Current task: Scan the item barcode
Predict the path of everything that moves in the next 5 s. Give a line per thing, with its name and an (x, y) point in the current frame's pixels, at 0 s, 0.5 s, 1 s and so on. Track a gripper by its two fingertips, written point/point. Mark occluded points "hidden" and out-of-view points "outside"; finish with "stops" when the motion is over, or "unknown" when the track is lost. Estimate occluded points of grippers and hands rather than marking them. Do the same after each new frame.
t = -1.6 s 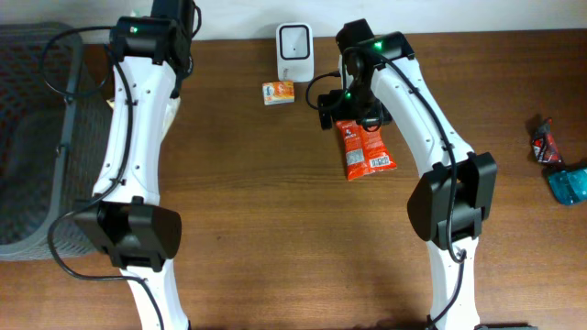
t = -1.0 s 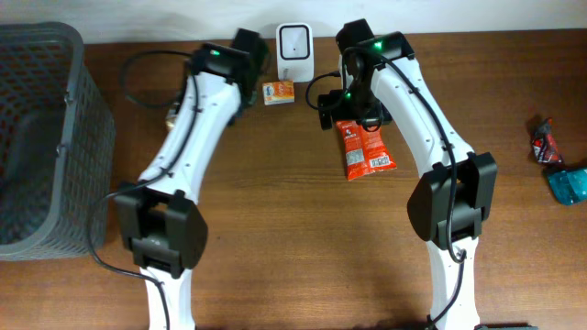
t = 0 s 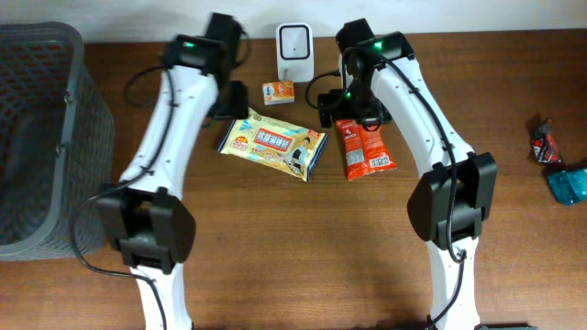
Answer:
yellow wipes pack with blue edges: (272, 144) (272, 144) (272, 144) (270, 141) (278, 126) (312, 69) (318, 48) (342, 65) (500, 67) (570, 129) (573, 147)
small orange tissue pack: (278, 93) hidden hidden hidden hidden (294, 90) stops
robot's left gripper: (202, 118)/(237, 116) (181, 137)/(199, 133) (159, 143)/(188, 132) (154, 148)/(195, 132) stops
robot's right gripper: (324, 127)/(365, 124) (285, 123)/(317, 111) (269, 151)/(289, 126) (271, 151)/(277, 142) (281, 135)/(282, 135) (312, 64)/(312, 64) (317, 55)/(317, 55) (318, 65)/(318, 65) (528, 53)/(528, 53) outside (551, 95)/(574, 122)

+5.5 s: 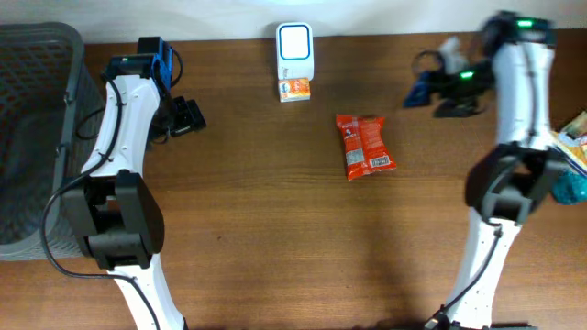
red snack packet: (364, 147) (364, 146) (367, 136) (353, 124) (318, 143) (308, 151) (304, 155) (307, 157) (305, 148) (287, 62) (285, 71)
robot's right gripper: (400, 109)/(428, 116) (361, 144)/(373, 142) (387, 124)/(387, 124) (354, 134)/(355, 133) (297, 136)/(318, 127) (317, 143)/(327, 142) (305, 155)/(320, 152) (301, 164)/(322, 156) (308, 152)/(308, 152) (290, 62)/(290, 62) (296, 27)/(296, 27)

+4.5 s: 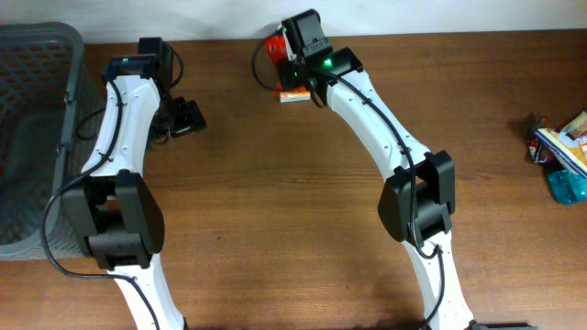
red snack packet: (287, 62) (285, 71) (283, 79) (283, 82) (281, 78) (287, 13) (342, 23) (397, 34) (452, 44) (547, 107) hidden
robot's right gripper: (290, 62)/(290, 62) (296, 27)/(296, 27) (279, 67)/(299, 57) (274, 87)/(296, 74) (285, 82)/(285, 81) (293, 13)/(293, 13) (300, 23)/(300, 23) (321, 12)/(321, 11) (467, 44)/(467, 44) outside (534, 100)/(557, 122)

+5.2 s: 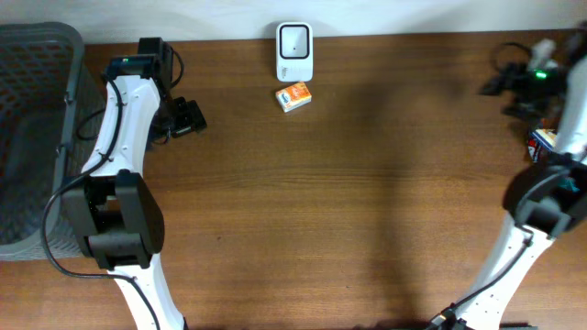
small orange tissue pack: (293, 97) (293, 97) (293, 97) (294, 98) (293, 105) (283, 106) (291, 99) (293, 99) hidden hidden (298, 29)
robot's right gripper: (470, 90)/(492, 107) (309, 81)/(344, 85) (295, 99)/(311, 112) (292, 95)/(303, 107) (300, 110)/(301, 110) (292, 103)/(292, 103) (296, 98)/(295, 98) (310, 106)/(310, 106) (341, 58)/(342, 58) (315, 26)/(315, 25) (298, 30)/(298, 30)

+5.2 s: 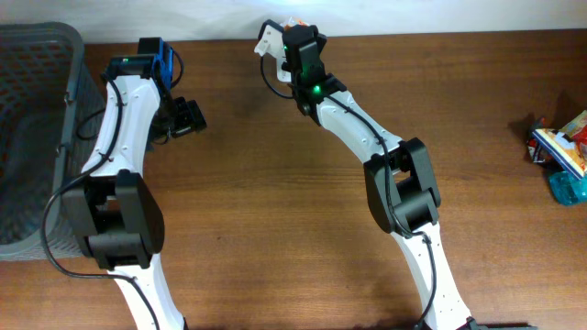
small orange tissue pack: (298, 29) hidden hidden hidden hidden (515, 118) stops
robot's right gripper: (300, 30)/(300, 29) (388, 23)/(389, 23) (527, 98)/(527, 98) (509, 116)/(552, 112) (549, 79)/outside (525, 124)/(580, 146) (477, 184)/(524, 211) (454, 224)/(499, 249) (412, 202)/(457, 201) (396, 223)/(440, 210) (393, 212)/(437, 198)

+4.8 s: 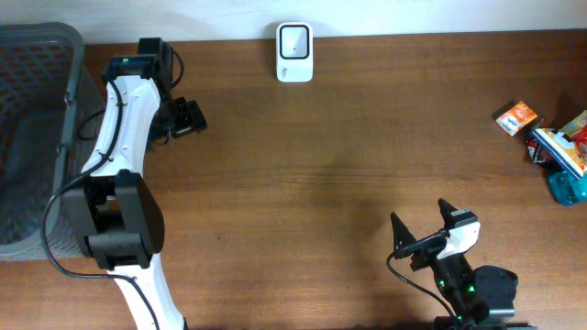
robot's left gripper: (156, 150)/(196, 133) (156, 150)/(196, 133) (156, 150)/(196, 133) (156, 150)/(196, 133) (156, 150)/(196, 133) (156, 150)/(196, 133) (148, 146)/(191, 128) (128, 183)/(175, 160) (114, 241)/(168, 222) (131, 243)/(185, 237) (141, 206)/(195, 205)
robot's right gripper: (394, 215)/(437, 201) (402, 204)/(447, 194) (412, 201)/(458, 197) stops

